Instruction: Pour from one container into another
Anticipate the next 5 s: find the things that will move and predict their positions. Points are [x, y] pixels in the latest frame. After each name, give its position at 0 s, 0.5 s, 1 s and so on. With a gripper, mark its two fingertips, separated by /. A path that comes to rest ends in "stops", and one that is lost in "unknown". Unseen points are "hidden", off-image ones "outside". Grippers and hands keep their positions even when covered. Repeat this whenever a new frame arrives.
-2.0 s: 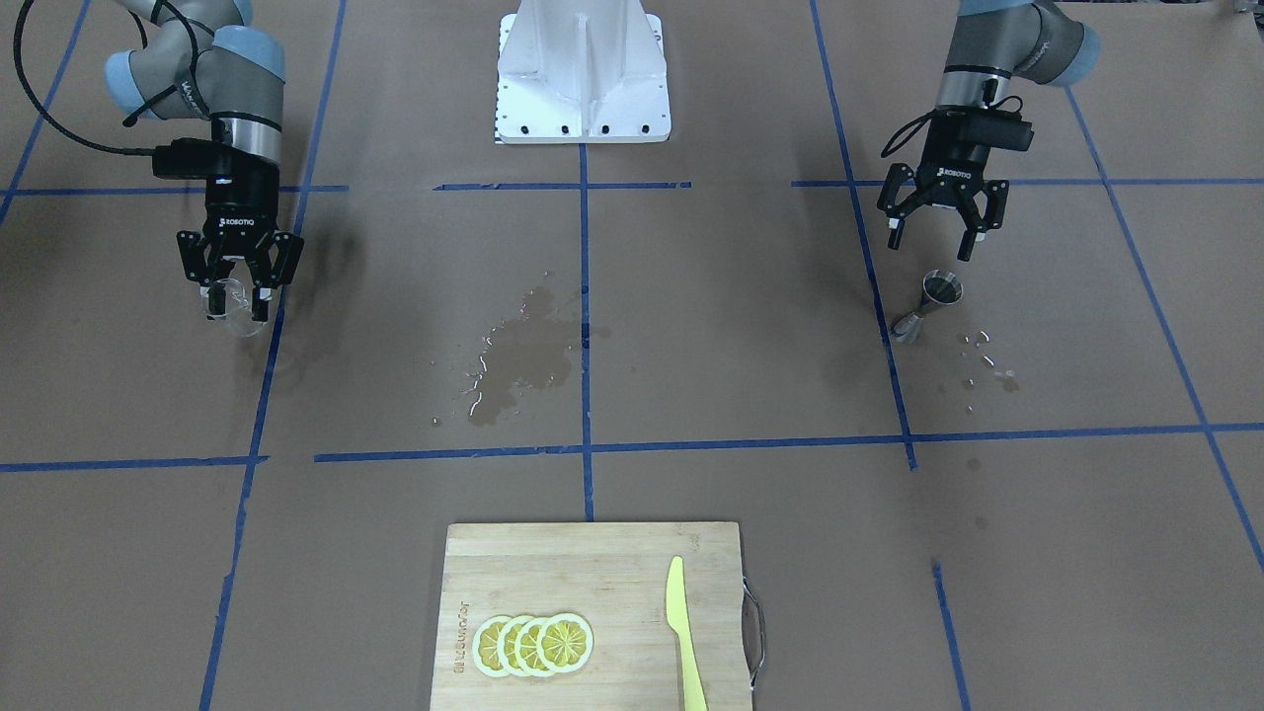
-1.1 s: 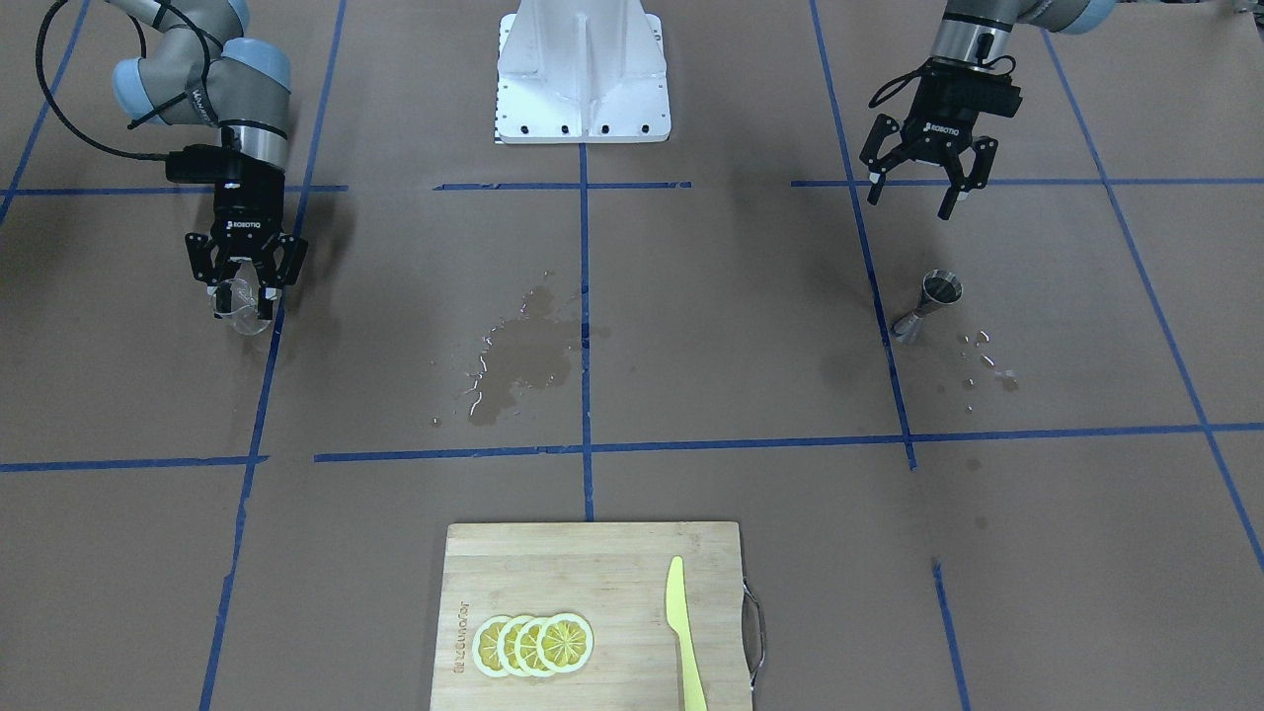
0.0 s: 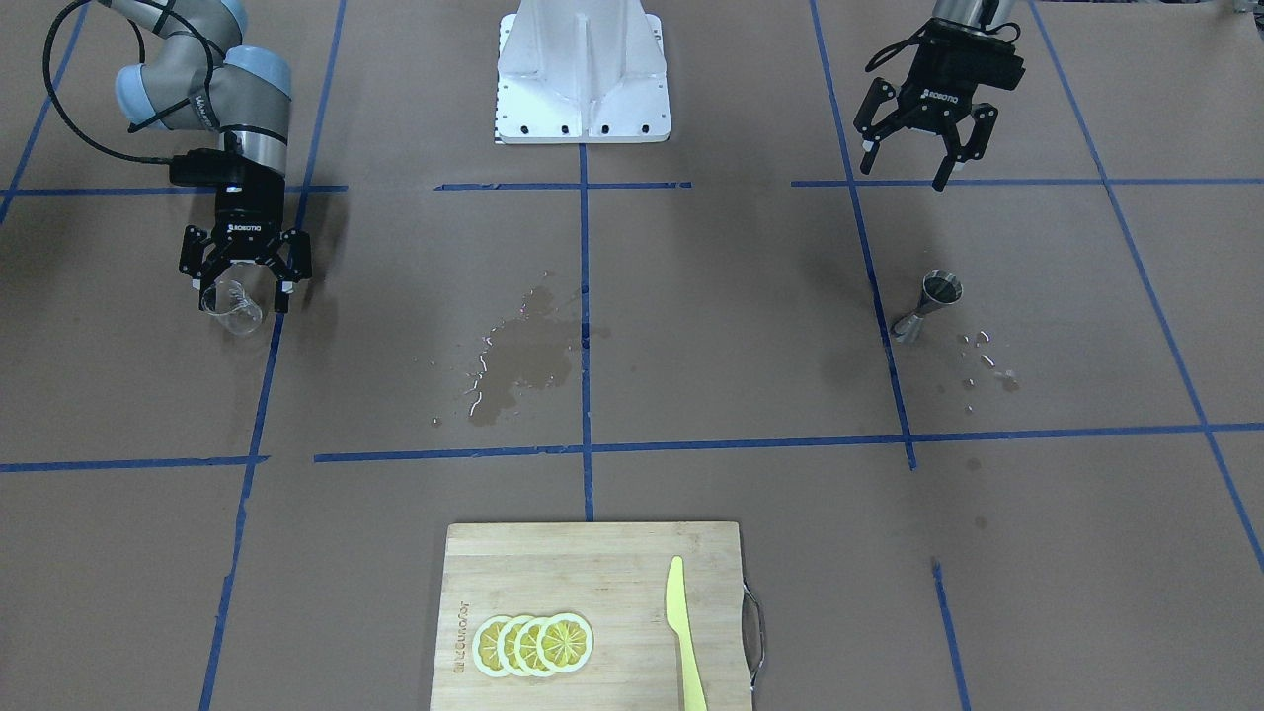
robot's left gripper: [934, 190]/[866, 175] [933, 188]/[866, 173] [932, 188]/[865, 172] [933, 189]/[865, 173] [933, 189]/[865, 174] [934, 180]/[866, 164] [958, 147]/[884, 131] [989, 136]/[911, 118] [1045, 159]/[958, 139] [1184, 216]/[1088, 190] outside/[1249, 245]
robot's right gripper: [278, 314]/[210, 312] [279, 313]/[211, 311] [281, 299]/[213, 298] [269, 258]/[198, 260] [262, 218]/[190, 224] [238, 192]/[158, 193] [213, 181]/[126, 172] [173, 166]/[78, 152] [131, 159]/[28, 156] [52, 192]/outside outside

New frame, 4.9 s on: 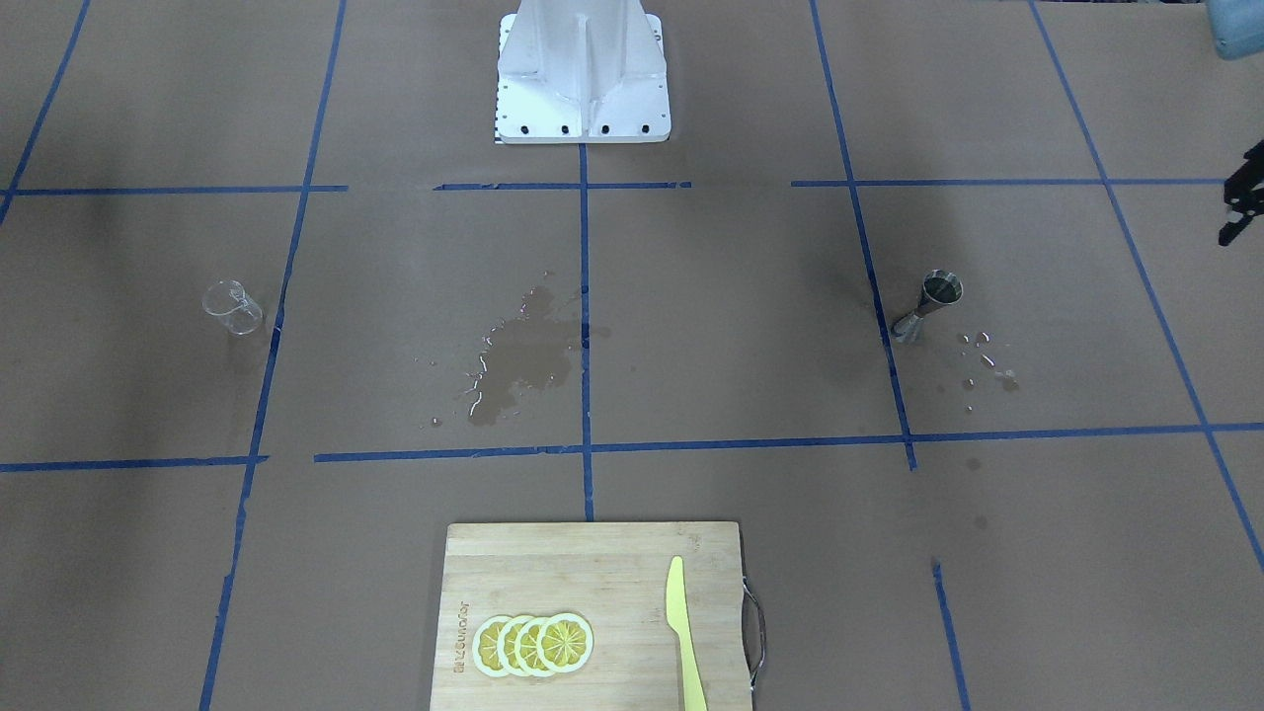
robot's left gripper: outside/[1230, 241] outside outside outside outside outside outside outside outside outside outside

